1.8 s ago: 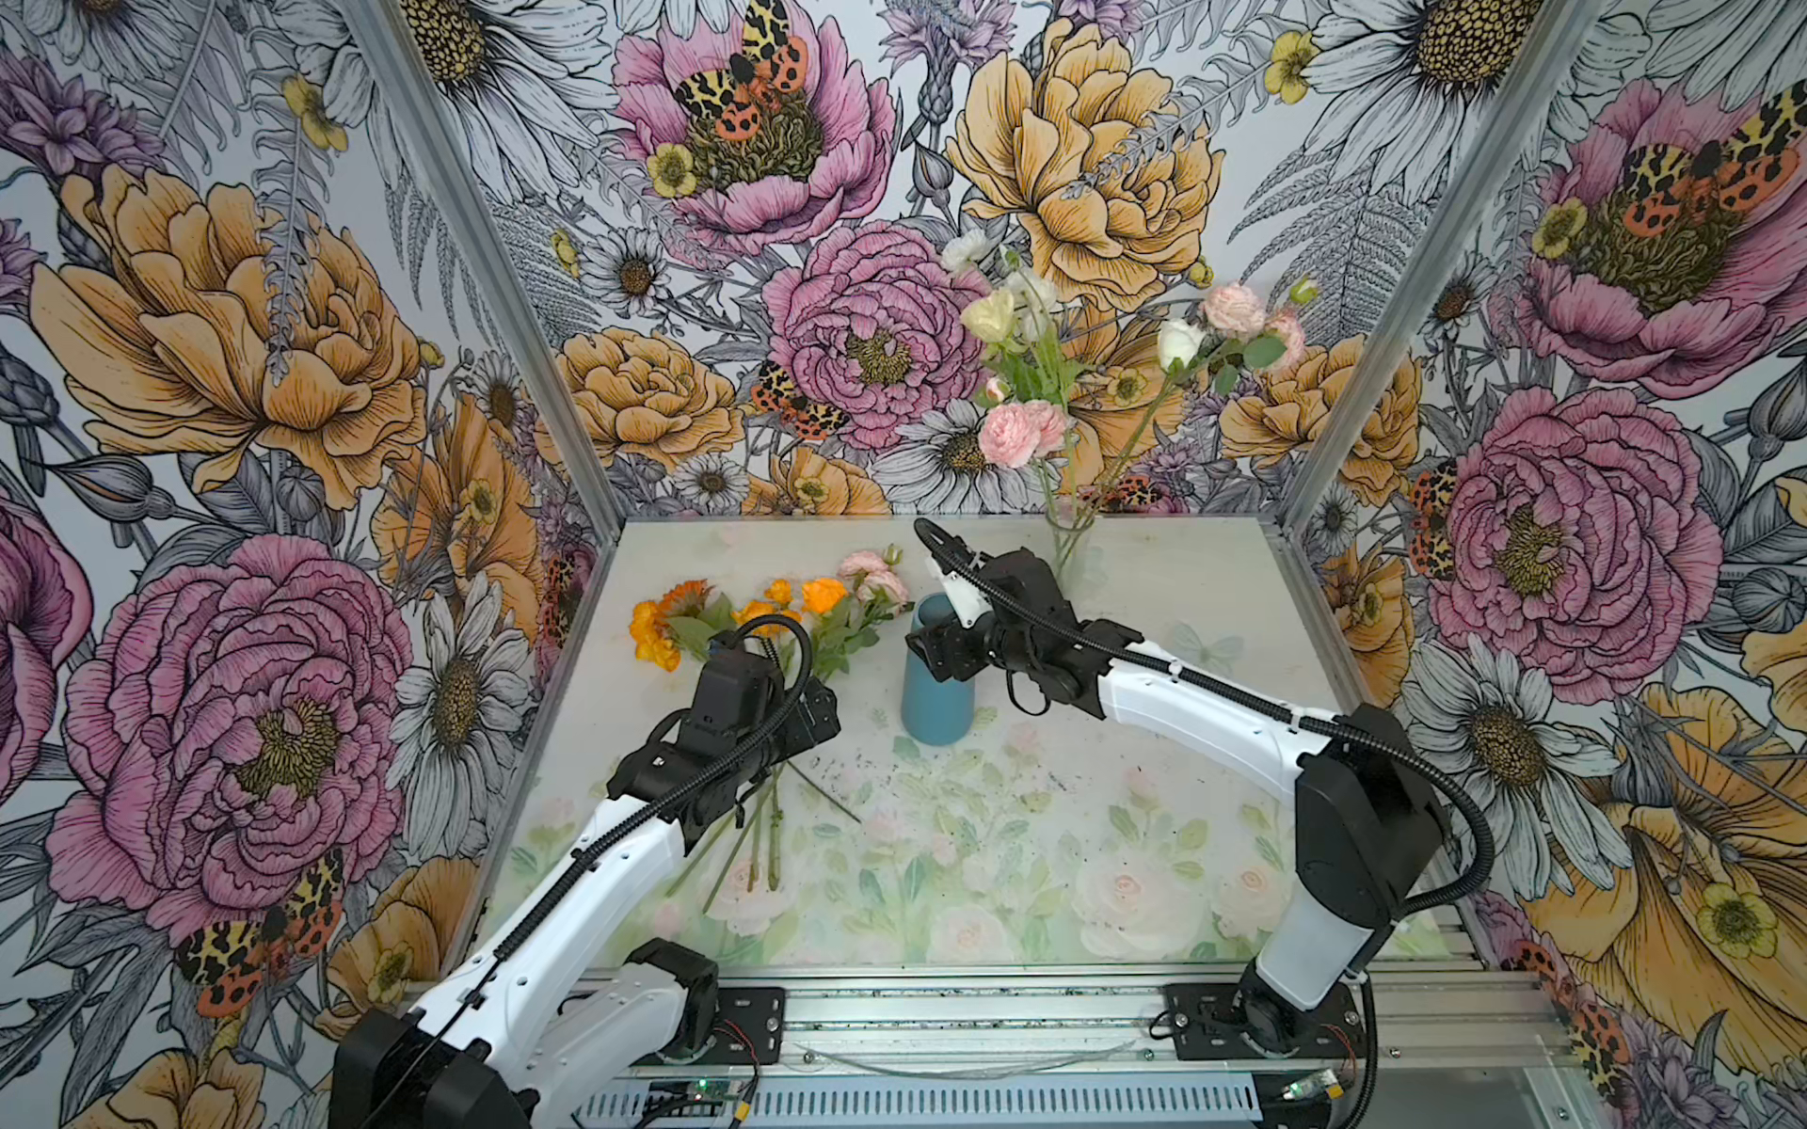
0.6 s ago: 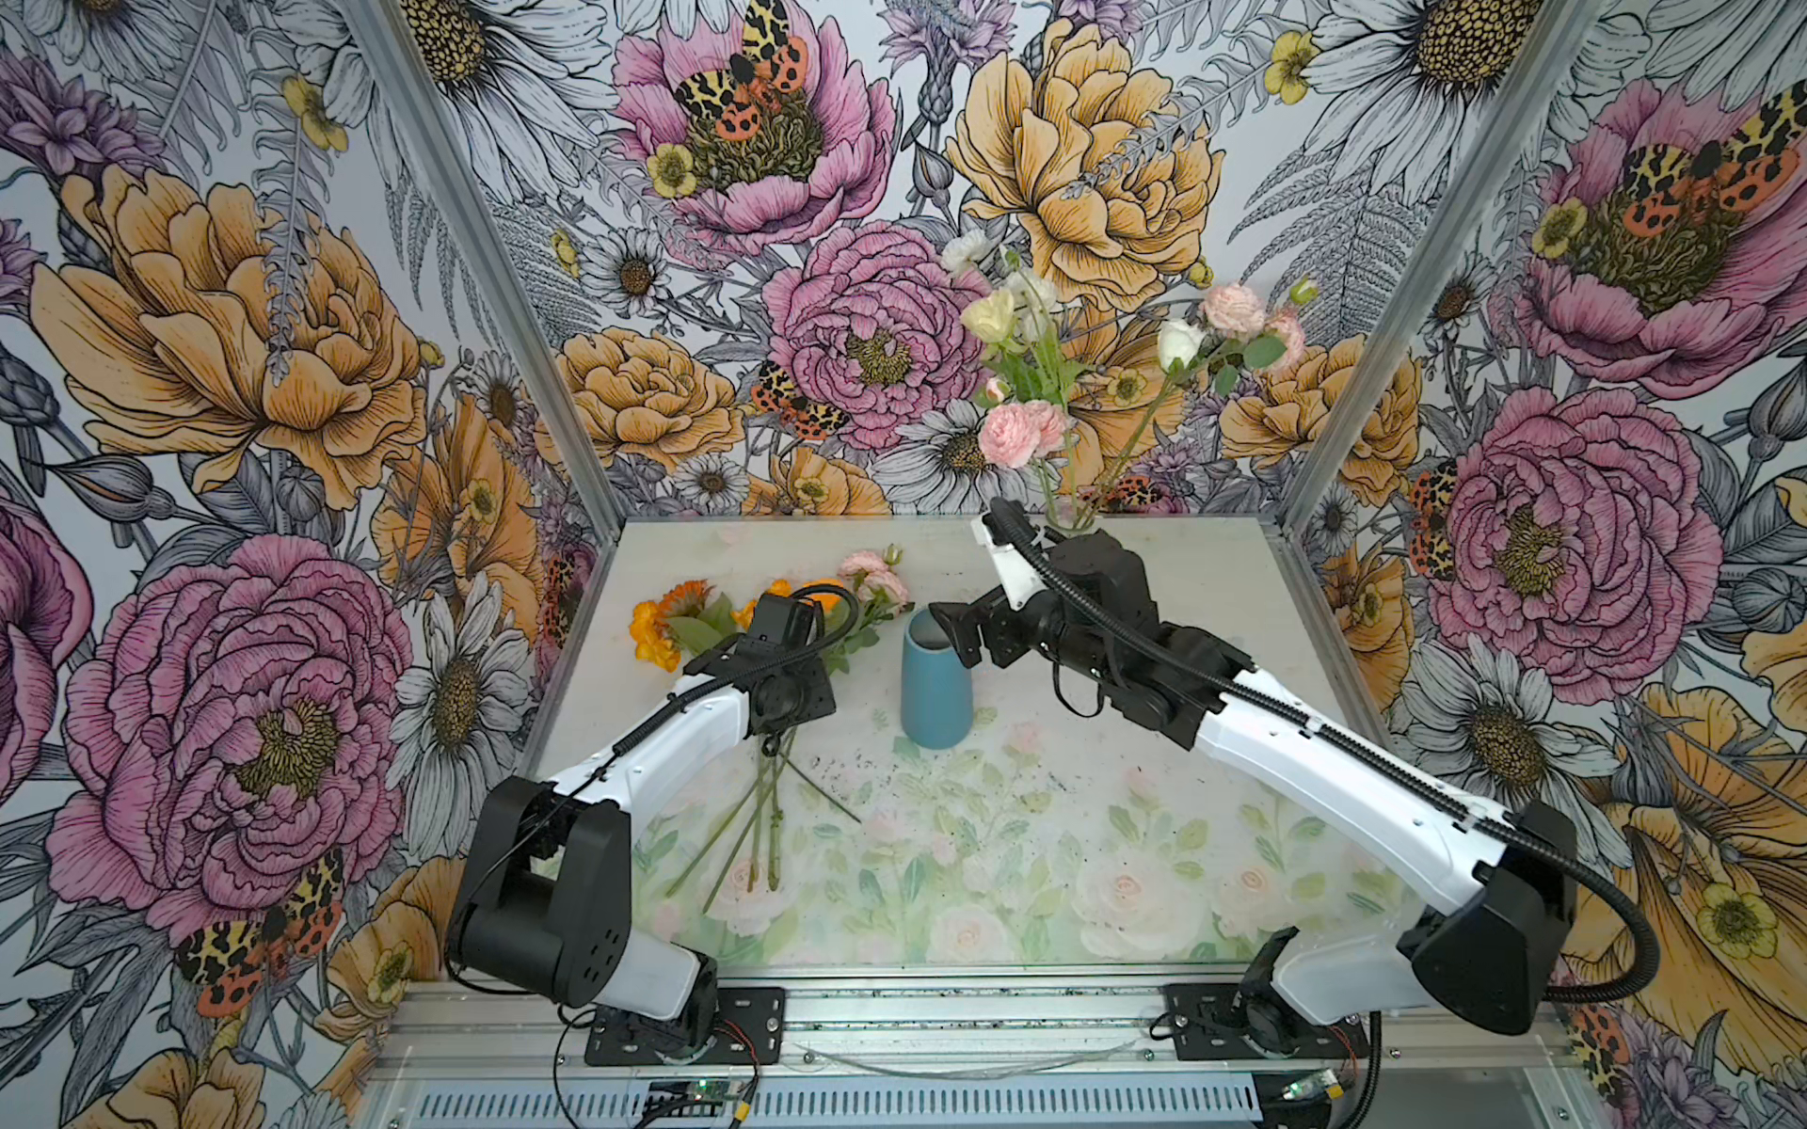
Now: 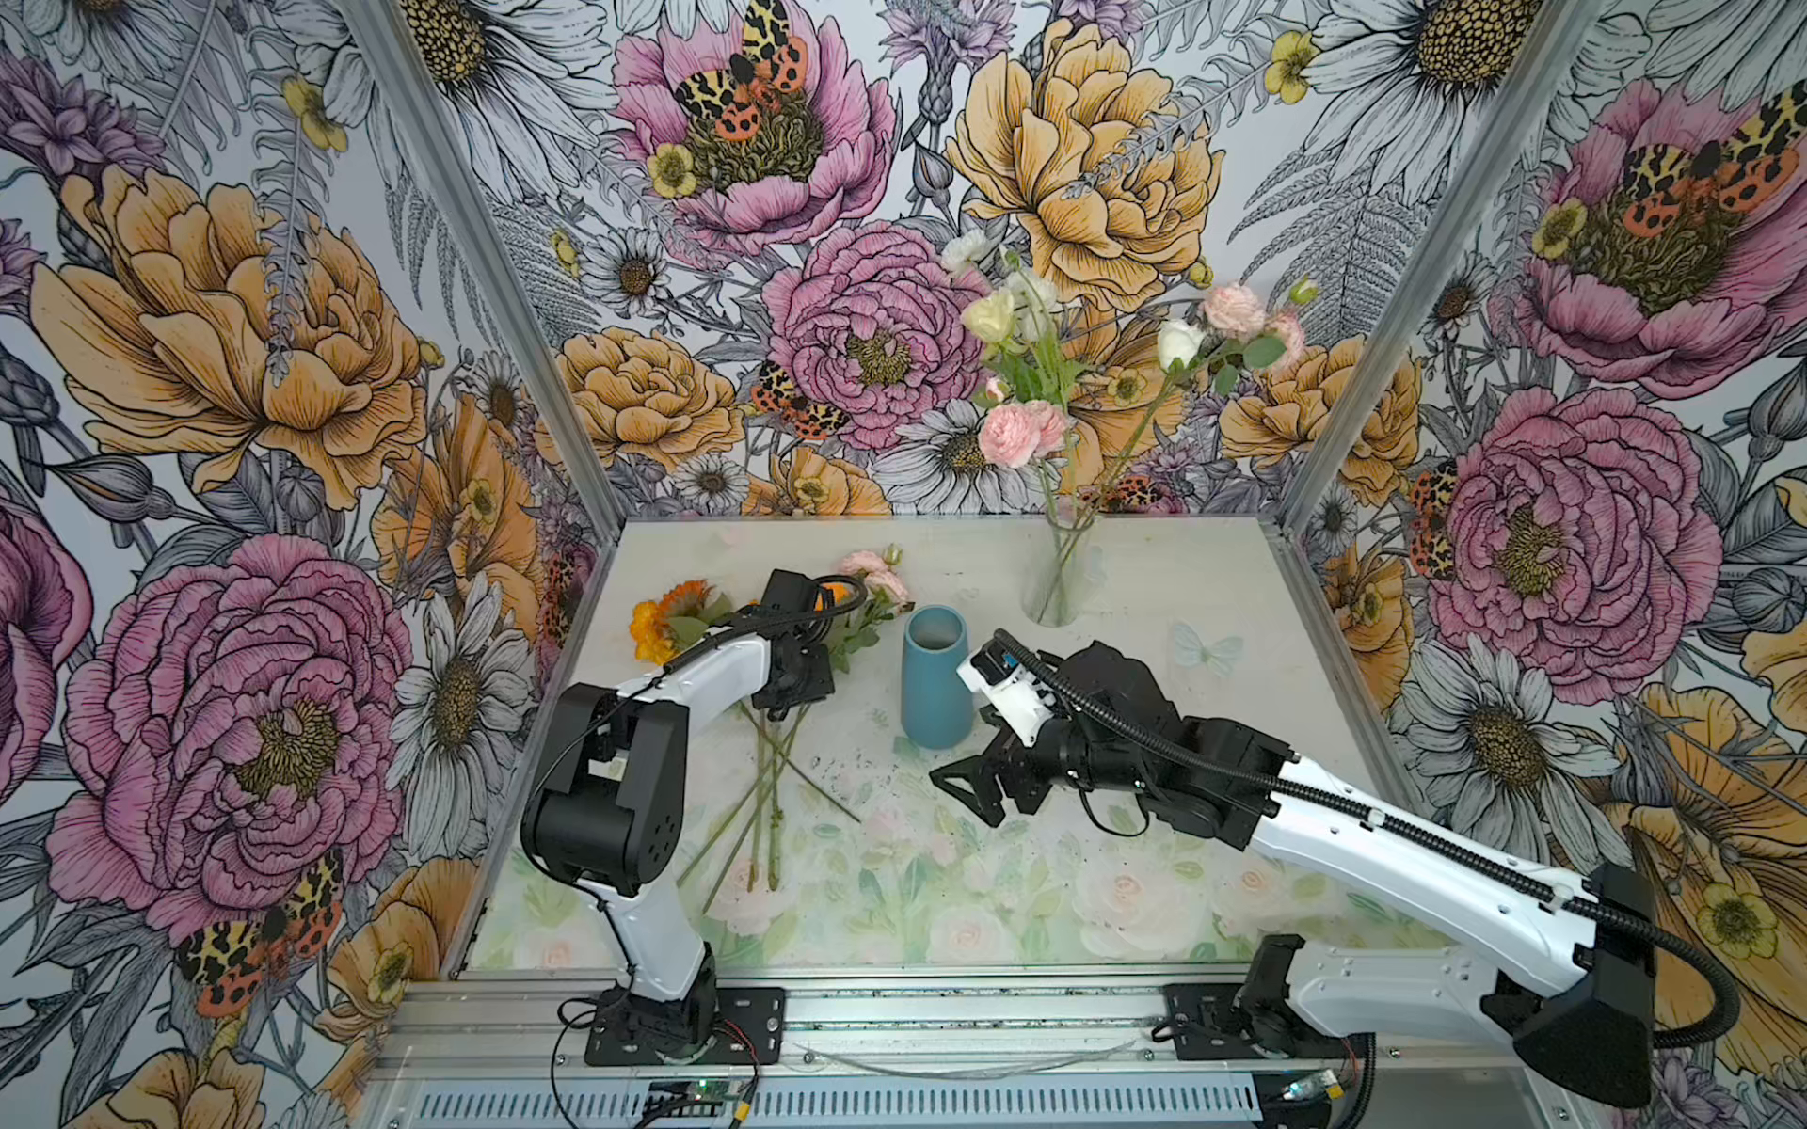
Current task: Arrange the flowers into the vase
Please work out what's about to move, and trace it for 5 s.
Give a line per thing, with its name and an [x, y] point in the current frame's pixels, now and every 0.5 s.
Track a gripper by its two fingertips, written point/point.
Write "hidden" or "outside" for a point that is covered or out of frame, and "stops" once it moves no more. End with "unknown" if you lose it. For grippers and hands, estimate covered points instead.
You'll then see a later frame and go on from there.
yellow-orange rose: [788, 683] [788, 683] [798, 680] [800, 618] [787, 471] [783, 354] [813, 358] [850, 440] [888, 508] [877, 528] [855, 542]
left gripper: [768, 700]/[816, 700] [785, 700]/[796, 700] [792, 689]/[803, 689] [804, 640]/[816, 641] [825, 534]/[836, 536] [846, 445]/[857, 448] [867, 426]/[878, 429] [887, 496]/[898, 500] [908, 547]/[919, 553] [894, 572]/[927, 581] [872, 599]/[932, 613]
right gripper: [929, 776]/[977, 728] [929, 771]/[977, 723] [929, 769]/[977, 723] [935, 754]/[985, 710] [949, 719]/[1006, 679] [962, 689]/[1024, 653] [971, 677]/[1033, 644] [958, 659]/[1021, 625] stops

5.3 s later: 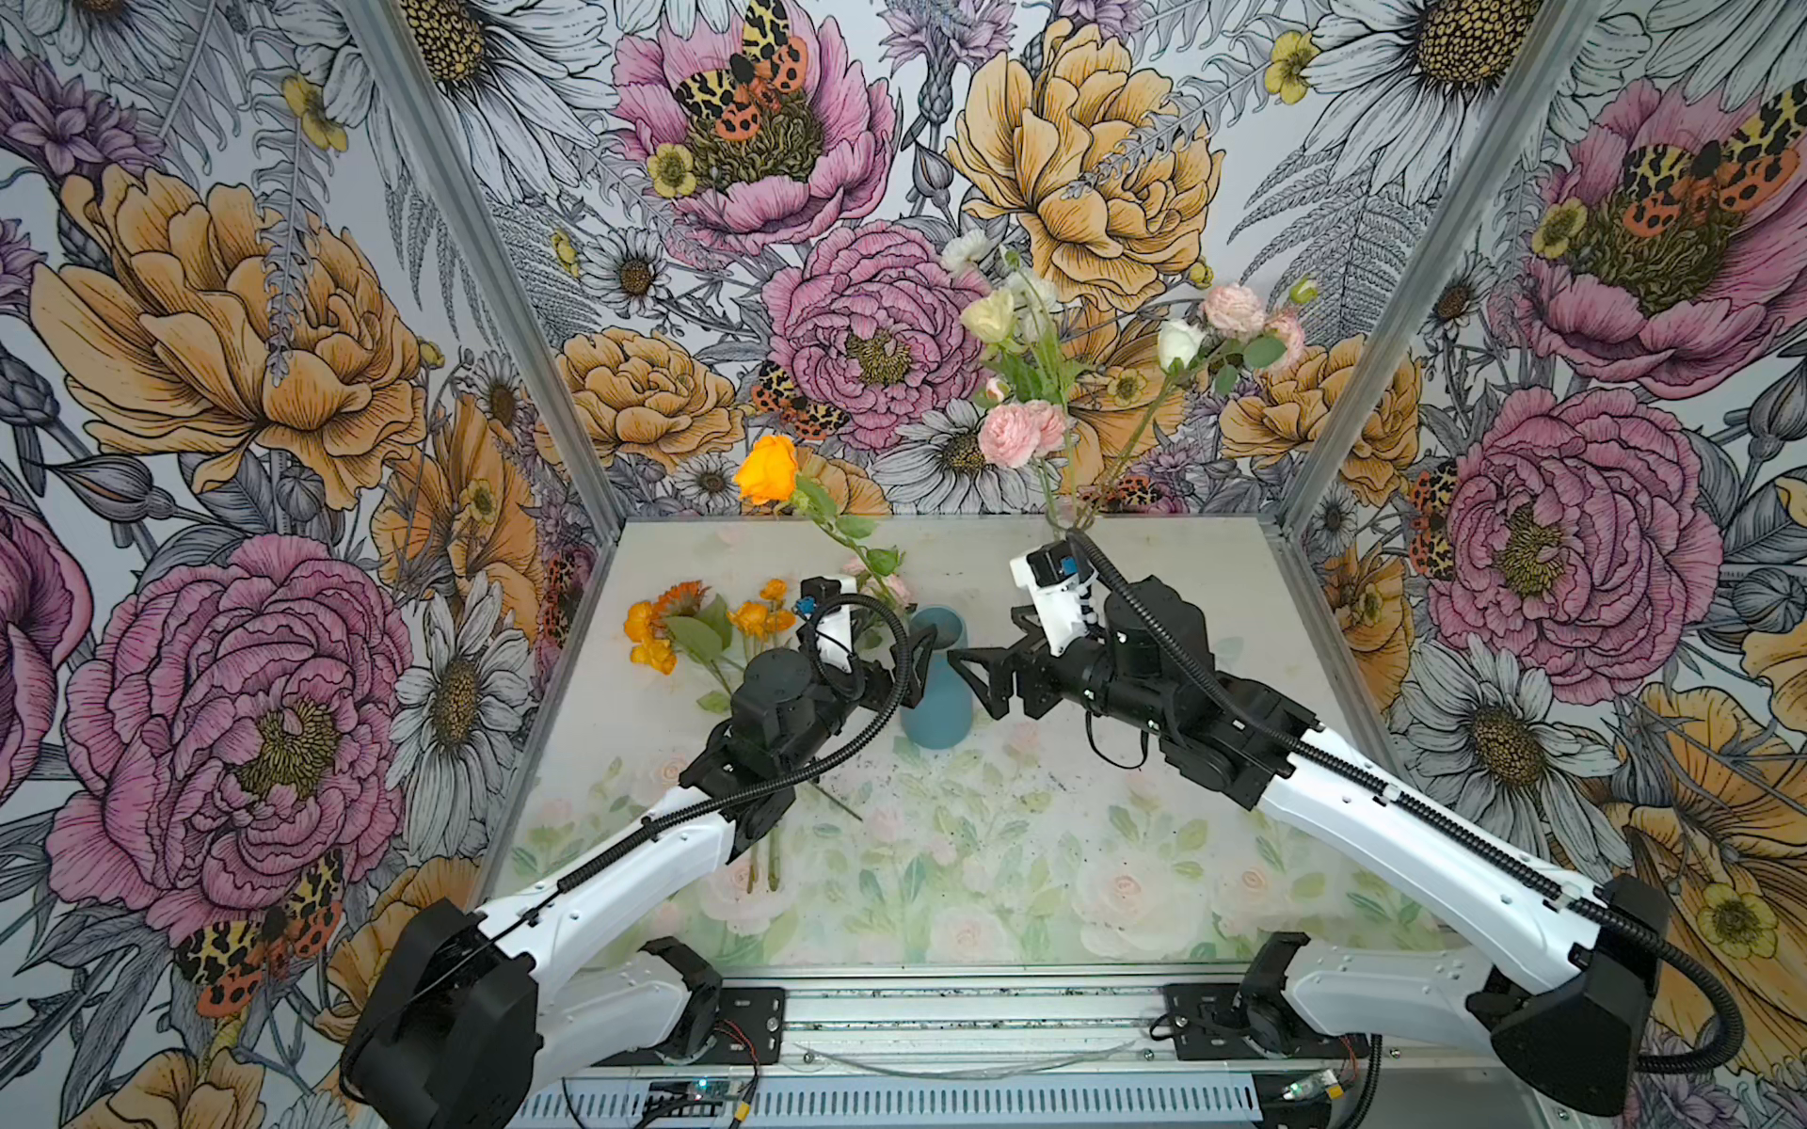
pink flower stem: [819, 677] [819, 677] [819, 677] [816, 676] [813, 673] [787, 660] [729, 632] [704, 544] [751, 377] [932, 288] [936, 258]
left gripper: [858, 615]/[935, 632] [821, 654]/[890, 665] [783, 693]/[845, 698] [778, 707]/[824, 709] [795, 704]/[819, 705] [786, 690]/[797, 690] [739, 657]/[751, 657] [728, 598]/[740, 598] [785, 505]/[799, 506] [930, 462]/[945, 465] [938, 419]/[951, 422]
right gripper: [946, 655]/[1011, 615] [953, 668]/[1015, 629] [960, 681]/[1020, 644] [964, 686]/[1023, 649] [965, 686]/[1024, 649] [966, 685]/[1025, 649] [966, 684]/[1027, 647] [967, 682]/[1028, 645] [972, 685]/[1027, 645] [978, 717]/[1022, 661] [982, 737]/[1025, 680]

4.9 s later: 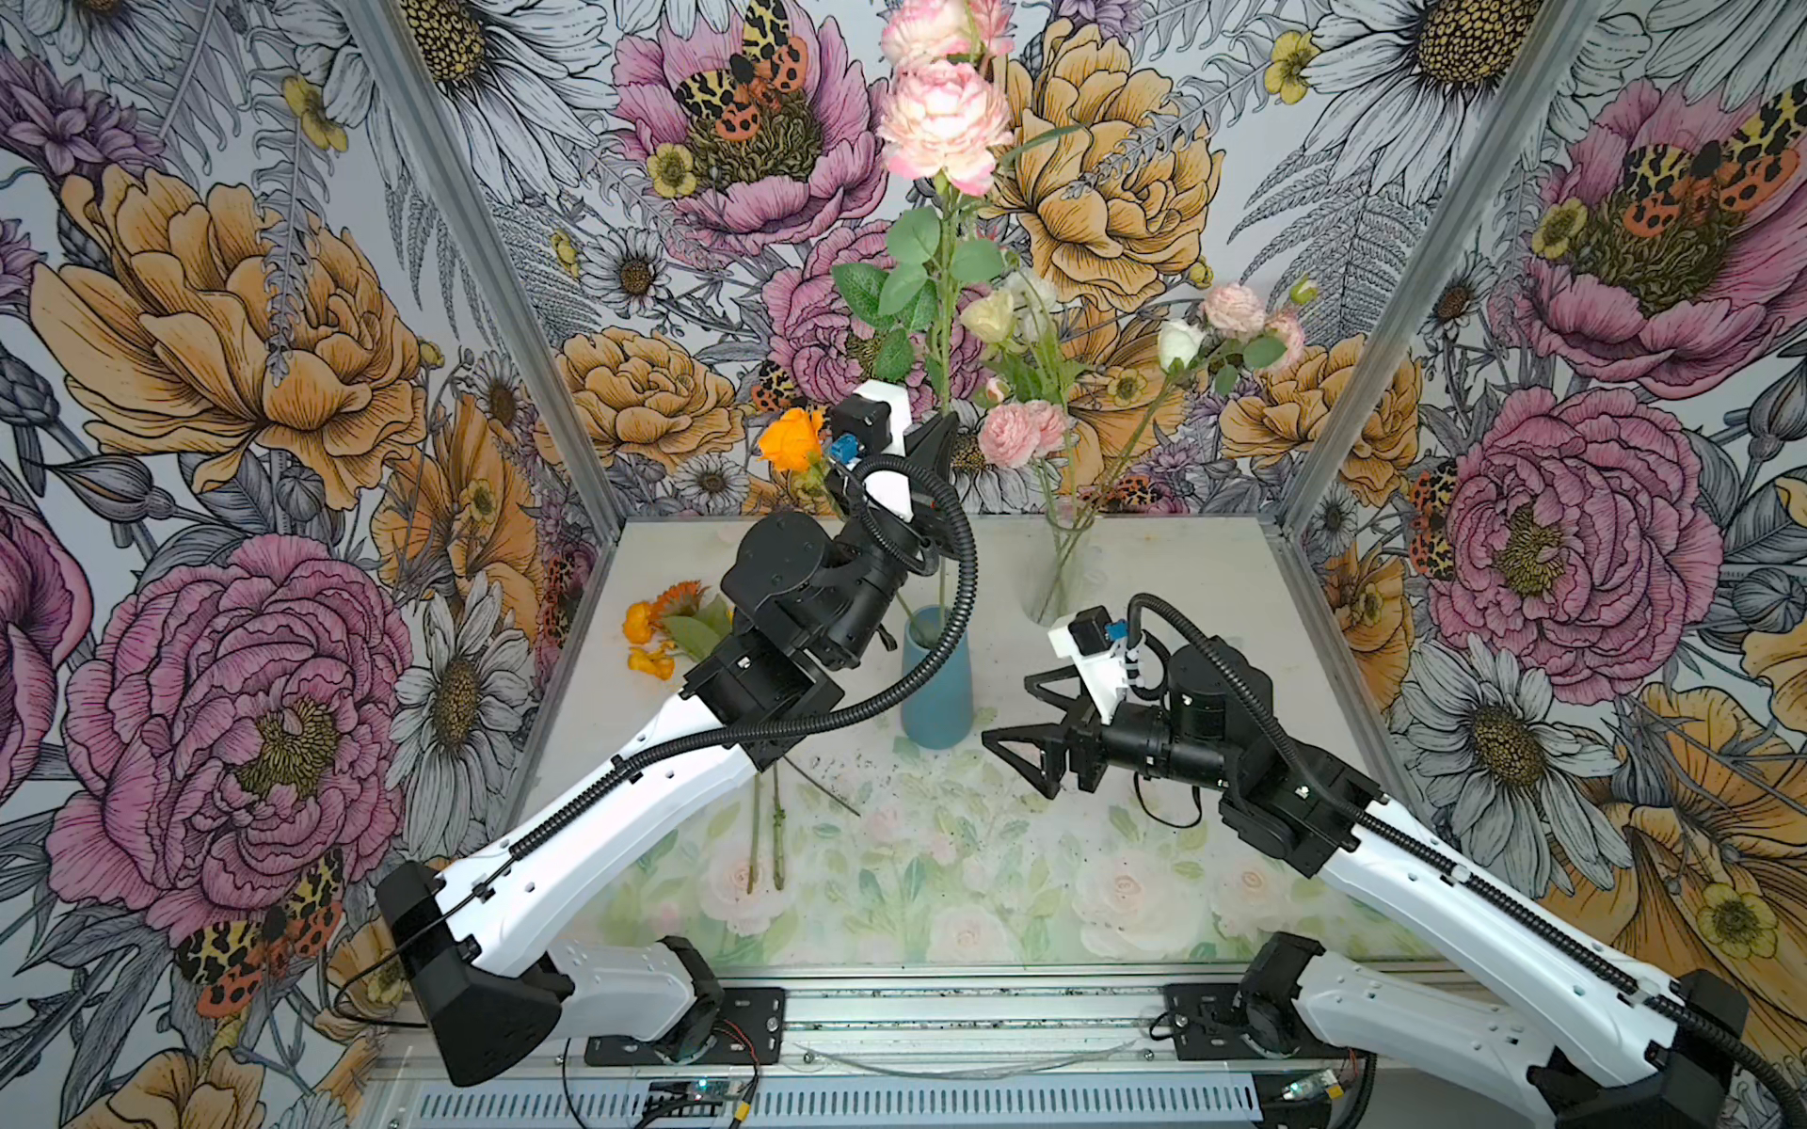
pink flower stem: [937, 254] [939, 313] [960, 430] [958, 466] [984, 451] [960, 449] stops
left gripper: [940, 418]/[954, 421] [929, 453]/[940, 456] [937, 540]/[948, 543] [929, 574]/[950, 580] [909, 585]/[962, 599] [867, 613]/[934, 626] [727, 656]/[790, 668] [722, 705]/[776, 716] [721, 727]/[767, 739] stops
right gripper: [982, 737]/[1025, 680] [980, 737]/[1023, 682] [973, 737]/[1016, 686] [971, 737]/[1016, 686] [972, 734]/[1018, 684] [972, 723]/[1021, 676] [956, 714]/[1015, 669] [951, 725]/[1009, 678] stops

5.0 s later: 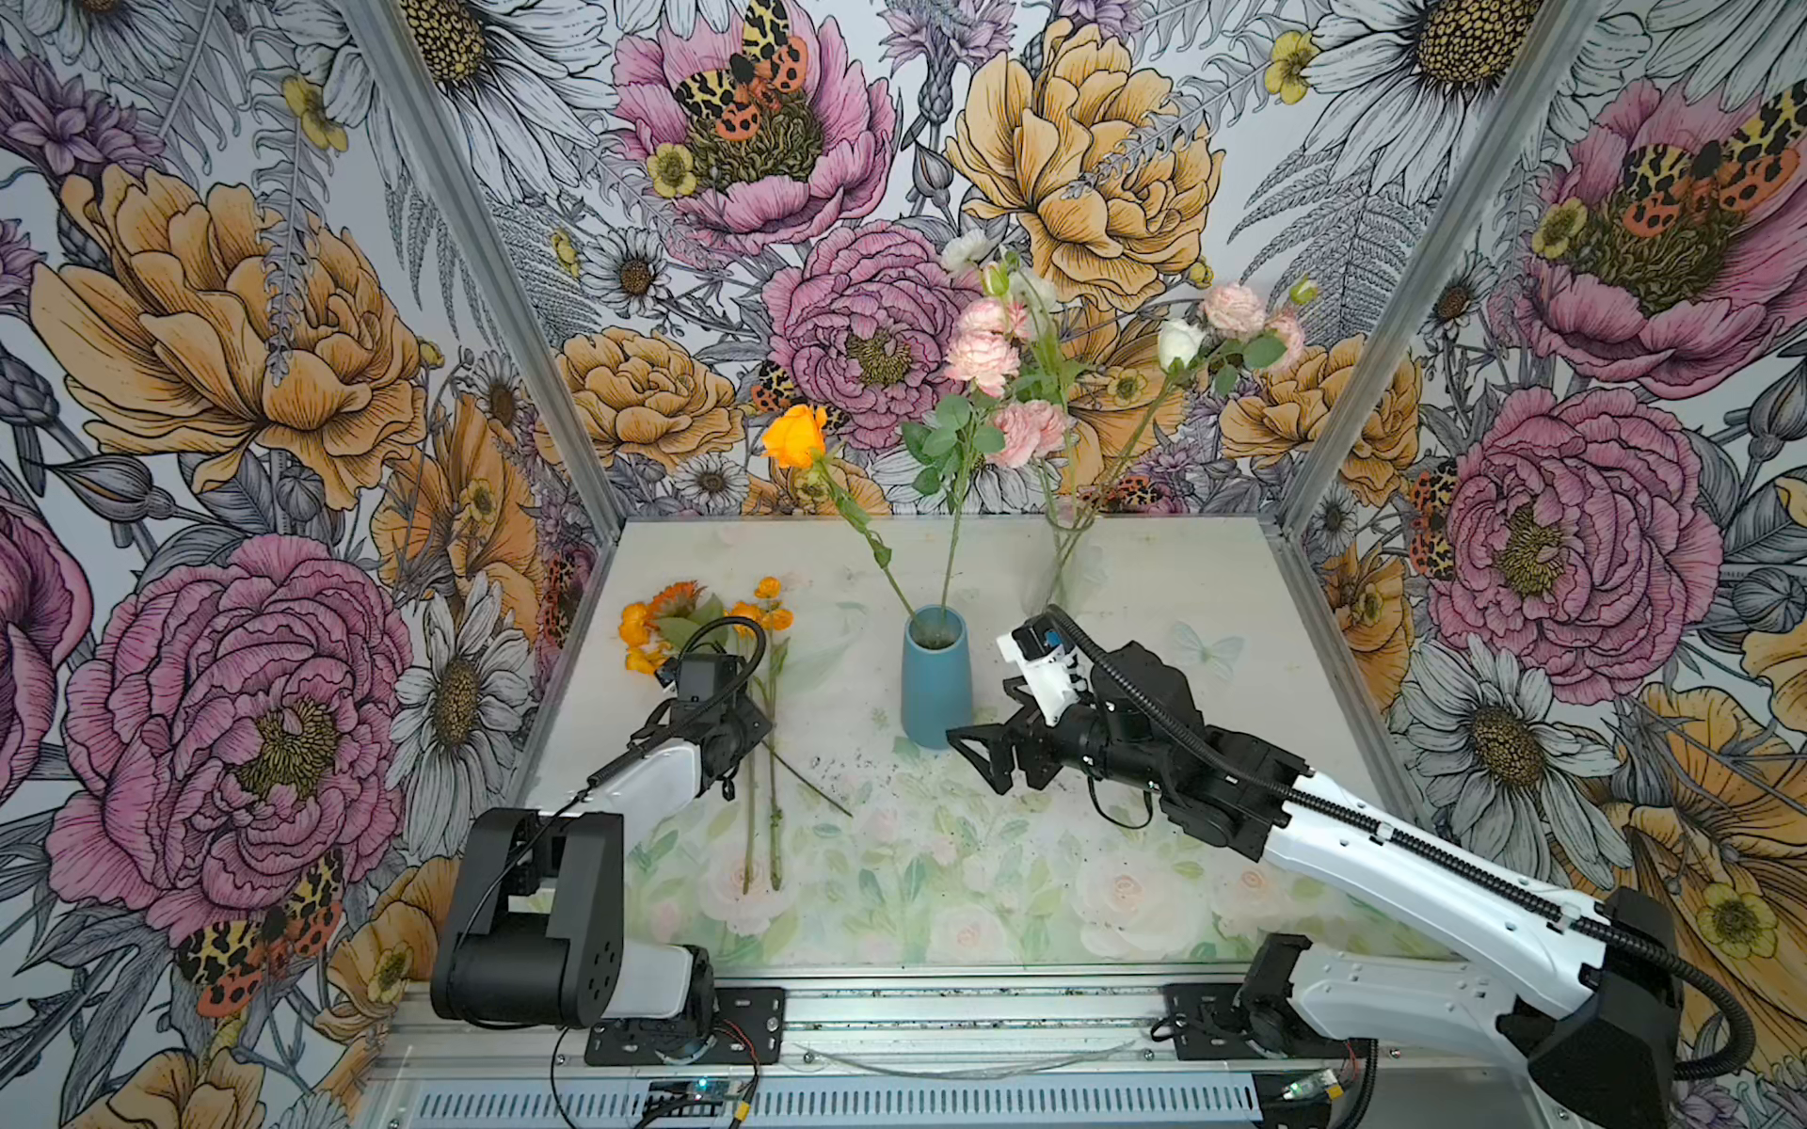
orange sunflower: [723, 672] [723, 672] [723, 669] [729, 646] [738, 583] [728, 551] [713, 521] [716, 512] [724, 511] [719, 512] [789, 456]
left gripper: [726, 717]/[762, 728] [734, 714]/[751, 723] [739, 712]/[750, 717] [746, 700]/[757, 705] [747, 686]/[758, 689] [739, 672]/[750, 675] [730, 659]/[741, 662] [733, 653]/[744, 656] [741, 652]/[752, 655] [725, 650]/[768, 660] [751, 656]/[819, 680]
right gripper: [946, 734]/[1002, 683] [946, 734]/[1002, 683] [946, 734]/[1002, 684] [944, 737]/[997, 687] [916, 732]/[967, 685] [823, 696]/[862, 653] [751, 732]/[788, 680] [742, 721]/[768, 684] [749, 701]/[761, 676] [767, 683]/[772, 668] [829, 617]/[835, 605]

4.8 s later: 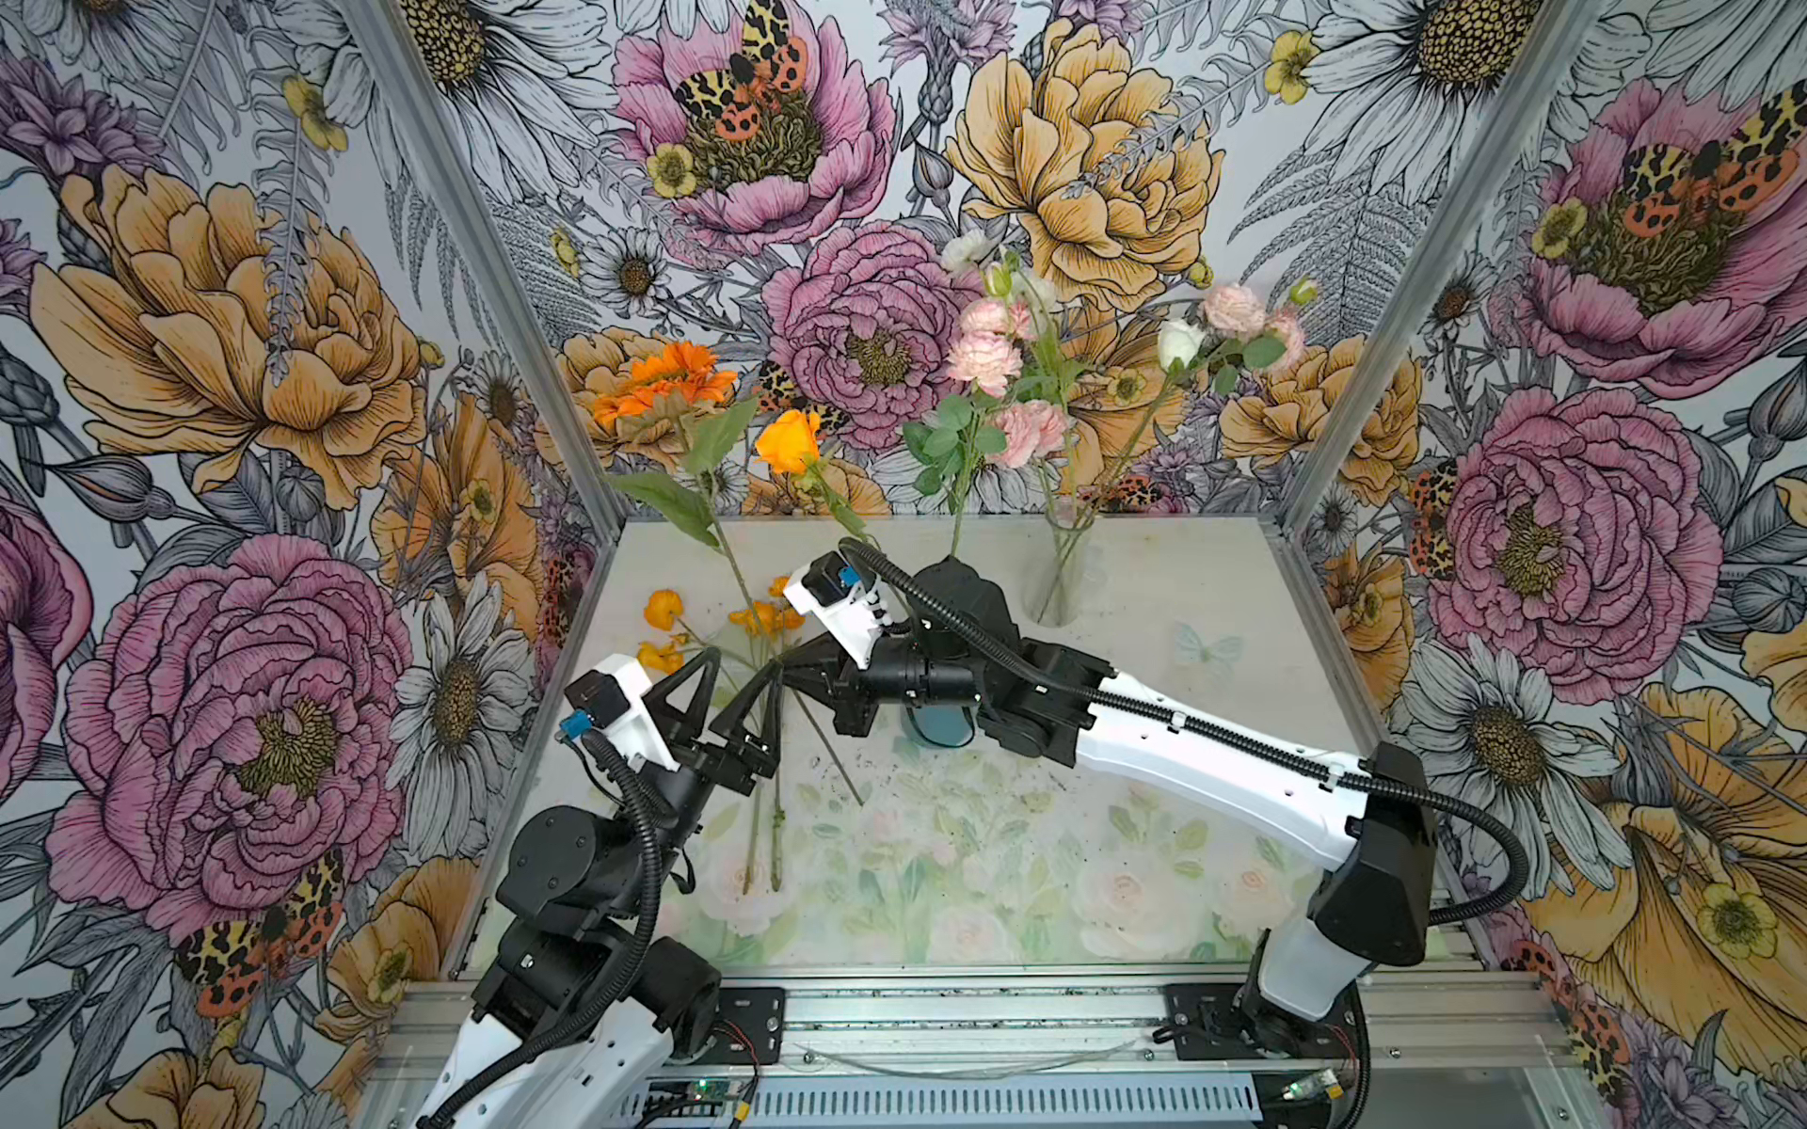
orange sunflower: [714, 514] [875, 390] [954, 367] [949, 442] [943, 518] [963, 559] [1001, 546] [1016, 531] stops
left gripper: [711, 649]/[779, 663] [796, 663]/[864, 700] [824, 672]/[887, 711] [830, 676]/[892, 712] [836, 681]/[898, 714] [833, 679]/[896, 708] [793, 655]/[855, 670] [747, 671]/[806, 672] [725, 722]/[783, 722] [740, 726]/[782, 726] [748, 717]/[761, 717]
right gripper: [779, 675]/[782, 660] [887, 550]/[895, 542] [929, 500]/[940, 494] [922, 543]/[934, 537] [915, 587]/[929, 581] [909, 611]/[935, 601] [924, 627]/[969, 609] [937, 684]/[989, 650] [929, 760]/[982, 709] [917, 782]/[968, 731] [908, 775]/[963, 726]

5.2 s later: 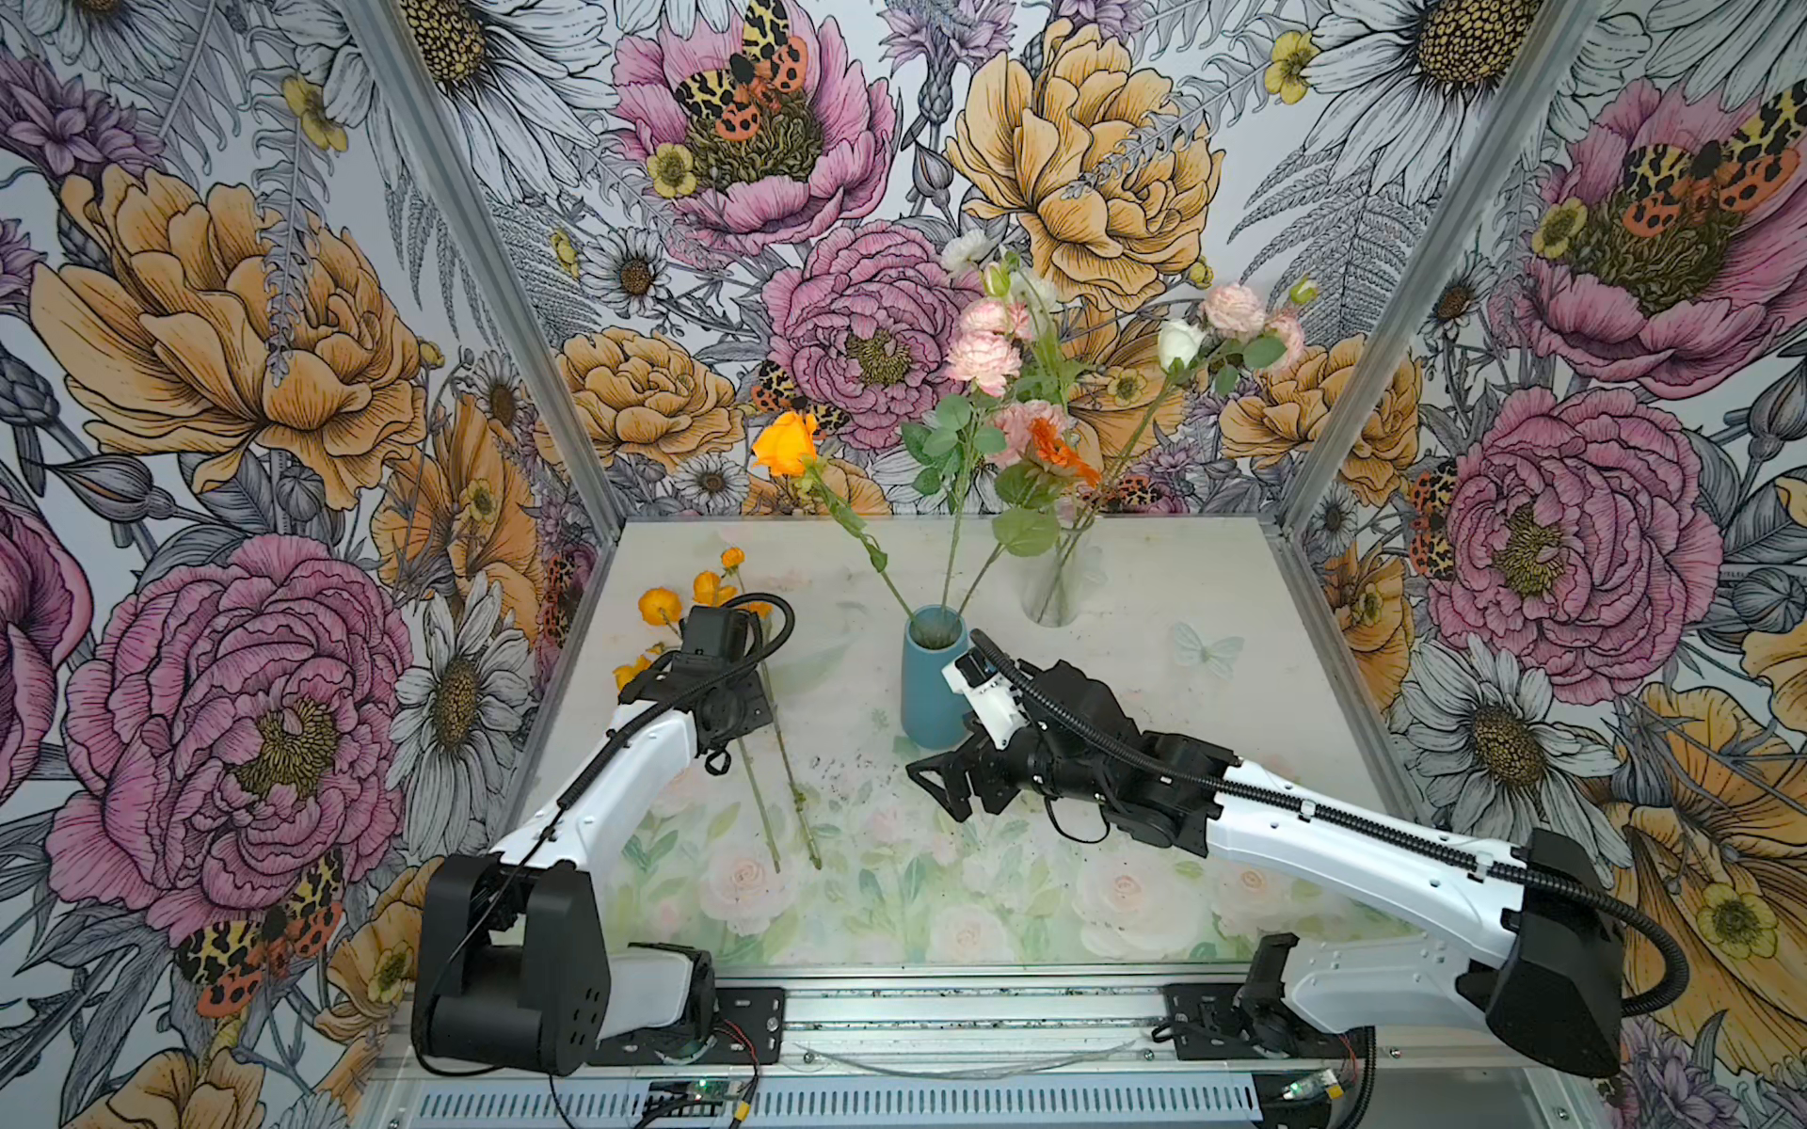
orange poppy stem: [717, 686] [711, 607] [734, 440] [901, 390] [936, 420] [948, 462] [954, 508] [954, 523] stops
left gripper: [737, 711]/[748, 711] [728, 677]/[740, 677] [776, 579]/[788, 581] [909, 520]/[920, 523] [926, 536]/[938, 539] [934, 569]/[945, 572] [940, 607]/[952, 610] [900, 612]/[954, 625] [806, 635]/[865, 641] [718, 692]/[773, 700] [742, 692]/[793, 700]
right gripper: [906, 768]/[963, 720] [915, 734]/[974, 689] [946, 692]/[1005, 655] [956, 684]/[1016, 647] [959, 687]/[1019, 651] [960, 690]/[1019, 652] [960, 692]/[1019, 652] [960, 692]/[1019, 652] [953, 701]/[1012, 660] [932, 731]/[991, 686] [912, 754]/[968, 708]

